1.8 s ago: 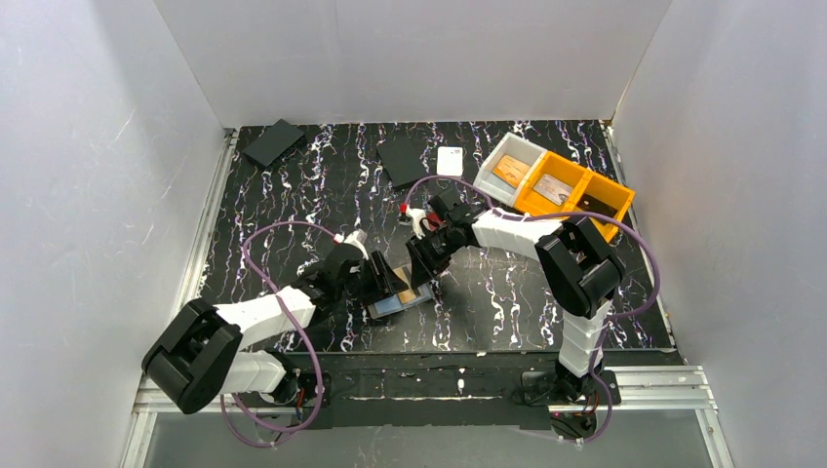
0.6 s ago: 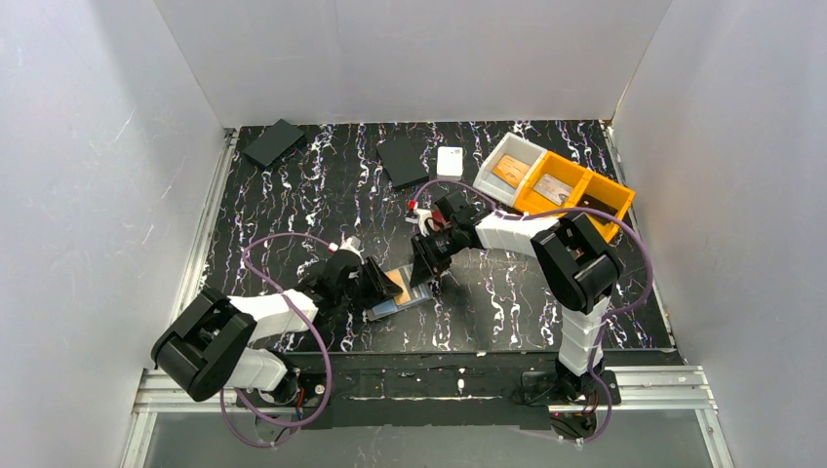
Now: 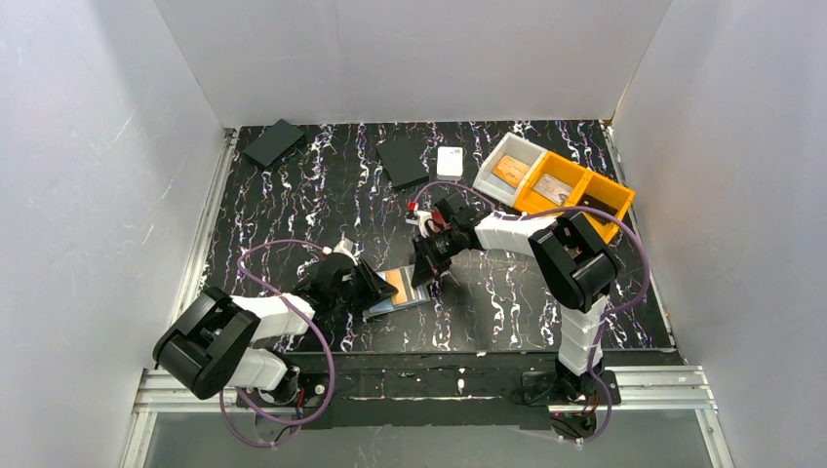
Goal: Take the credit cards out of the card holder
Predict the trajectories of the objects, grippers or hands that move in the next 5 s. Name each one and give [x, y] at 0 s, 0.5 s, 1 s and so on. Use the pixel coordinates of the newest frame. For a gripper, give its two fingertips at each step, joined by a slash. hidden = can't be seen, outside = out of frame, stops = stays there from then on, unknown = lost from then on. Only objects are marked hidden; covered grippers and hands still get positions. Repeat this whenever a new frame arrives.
orange credit card: [398, 286] [411, 284] [414, 286] [415, 288] [414, 288] [412, 289] [410, 290] [407, 292] [401, 290] [394, 288] [395, 279]
robot's left gripper: [393, 292]/[396, 289] [406, 290]/[407, 289] [411, 293]/[412, 292] [410, 293]/[411, 292] [409, 294]/[412, 293] [410, 294]/[413, 291] [410, 294]/[411, 294] [403, 297]/[403, 297] [396, 301]/[397, 300] [388, 297]/[389, 296] [391, 282]/[391, 282]
robot's right gripper: [412, 285]/[412, 285] [419, 287]/[423, 284] [428, 281]/[429, 281] [429, 283]/[429, 283] [425, 283]/[426, 282] [426, 283]/[426, 283] [427, 282]/[427, 282] [424, 282]/[424, 282] [423, 282]/[424, 282] [426, 283]/[430, 280] [423, 285]/[428, 275]

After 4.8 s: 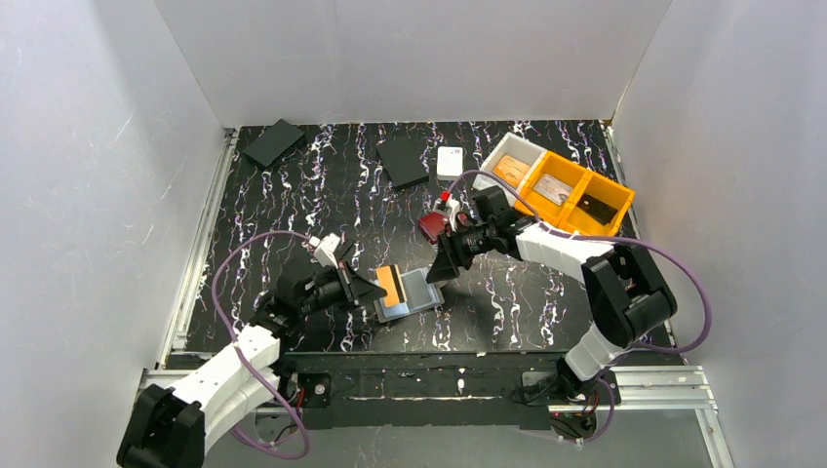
orange credit card: [390, 286] [401, 268] [412, 251] [426, 231] hidden hidden hidden [439, 273] [433, 288] [422, 264] [422, 226]
robot's left gripper: [386, 291]/[386, 291] [404, 274]/[404, 274] [409, 274]/[410, 274] [393, 275]/[405, 265] [405, 270]/[407, 242] [441, 264]/[444, 240] [446, 251]/[446, 250] [432, 267]/[433, 267] [427, 296]/[427, 297] [407, 274]/[407, 274] [417, 218]/[418, 218]
robot's right gripper: [425, 280]/[431, 272] [421, 280]/[422, 273] [422, 270]/[422, 270] [434, 235]/[434, 235] [465, 239]/[465, 239] [459, 244]/[459, 244] [458, 258]/[455, 251] [472, 283]/[462, 244] [459, 289]/[451, 257] [463, 252]/[467, 235] [456, 227]/[460, 227]

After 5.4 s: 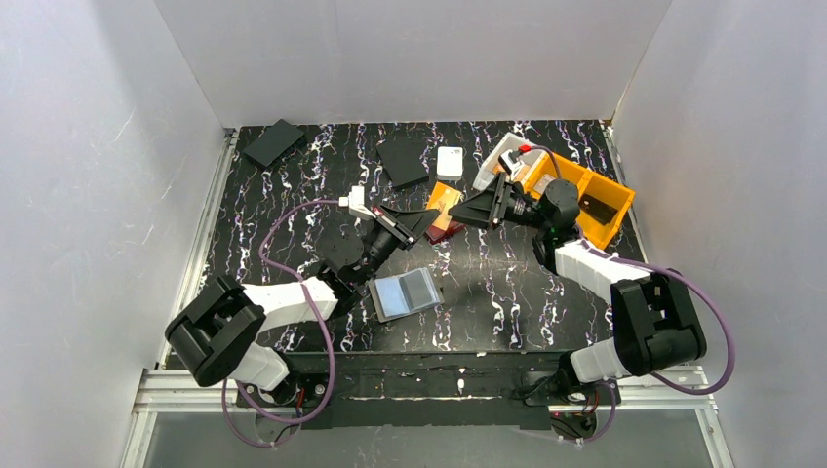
orange credit card: [443, 204] [447, 204] [450, 225] [443, 246] [438, 249] [436, 246] [448, 226] [496, 172] [503, 170] [509, 168] [510, 175]
robot's left gripper: [437, 209]/[437, 209] [438, 211]/[440, 208] [415, 246]/[423, 244] [432, 241]/[437, 246] [440, 245]/[440, 245] [434, 239]/[434, 239] [410, 243]/[416, 245] [345, 229]/[373, 237] [332, 260]/[363, 268] stops
robot's right gripper: [448, 209]/[448, 214] [451, 206]/[451, 206] [455, 225]/[455, 225] [448, 249]/[448, 249] [447, 252]/[447, 246] [444, 242]/[443, 239] [451, 218]/[451, 218] [509, 167]/[509, 167] [515, 168]/[515, 168] [511, 163]/[511, 163] [504, 176]/[504, 176]

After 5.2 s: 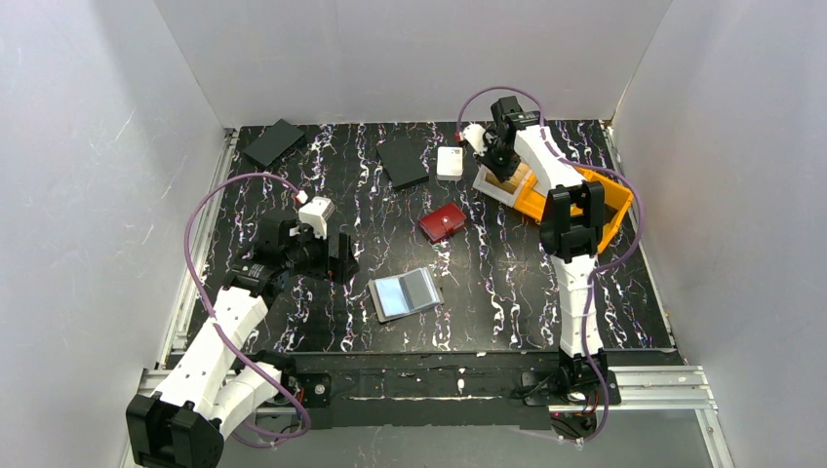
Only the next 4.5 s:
orange credit card: [510, 177] [511, 173] [514, 169] [516, 165] stops
robot's left gripper: [326, 258]/[359, 267] [326, 258]/[359, 267] [326, 259]/[358, 267] [325, 260]/[358, 268] [324, 260]/[358, 268] [324, 260]/[357, 268] [324, 261]/[357, 269] [324, 262]/[357, 269] [342, 265]/[372, 262] [361, 282]/[385, 275]
robot's right gripper: [500, 181]/[500, 181] [503, 177]/[503, 177] [510, 170]/[510, 170] [514, 167]/[514, 167] [514, 164]/[514, 164] [514, 162]/[516, 158] [520, 153]/[526, 145] [519, 162]/[526, 155] [504, 171]/[519, 157] [502, 238]/[519, 215]

